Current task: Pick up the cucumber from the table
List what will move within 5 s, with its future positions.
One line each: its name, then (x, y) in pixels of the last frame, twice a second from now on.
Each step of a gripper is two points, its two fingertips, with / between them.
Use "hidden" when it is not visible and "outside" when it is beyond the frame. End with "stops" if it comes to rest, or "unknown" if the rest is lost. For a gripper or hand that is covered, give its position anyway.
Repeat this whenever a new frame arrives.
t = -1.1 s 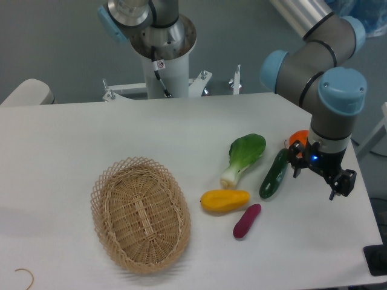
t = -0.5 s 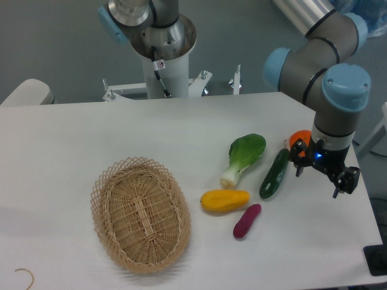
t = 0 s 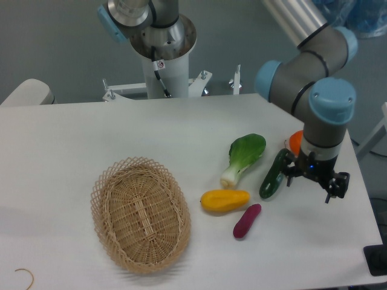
dark green cucumber: (275, 173) (275, 173) (275, 173) (275, 173) (275, 173) (275, 174) (281, 176) (290, 180) (285, 181) (262, 184) (235, 189)
gripper: (326, 199)/(291, 184) (317, 200)/(283, 189) (313, 193)/(280, 183) (301, 187)/(270, 175) (294, 184)/(264, 172) (291, 187)/(262, 175) (280, 184)/(276, 183) (293, 190)/(289, 188) (291, 187)/(286, 185) (259, 194)/(254, 192) (237, 199)/(231, 197)

